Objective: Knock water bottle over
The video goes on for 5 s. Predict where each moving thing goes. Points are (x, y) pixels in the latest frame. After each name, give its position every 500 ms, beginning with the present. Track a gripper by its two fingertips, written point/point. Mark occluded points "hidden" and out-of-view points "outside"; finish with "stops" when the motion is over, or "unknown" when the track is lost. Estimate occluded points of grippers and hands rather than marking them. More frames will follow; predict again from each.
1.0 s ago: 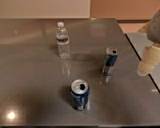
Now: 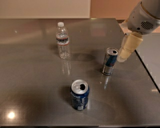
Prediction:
robot gripper: (120, 61)/(122, 48) (103, 56)/(104, 45) (85, 51)/(87, 41) (74, 50)/(77, 40) (68, 50)/(71, 40) (63, 49)/(66, 39) (61, 46)/(64, 37) (58, 44)/(62, 35) (56, 42)/(60, 34) (57, 41)/(60, 34) (59, 39)/(61, 34)

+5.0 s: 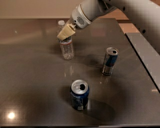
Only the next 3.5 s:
clear plastic water bottle: (66, 41) (72, 42) (78, 46) (78, 51) (78, 54) (79, 55) (79, 57) (79, 59)
robot gripper: (59, 39)/(61, 34) (66, 41)/(66, 37) (71, 47)/(71, 41) (72, 53)/(71, 47) (72, 57)/(71, 51) (72, 60)/(71, 53) (76, 67)/(72, 54) (79, 72)/(72, 54)

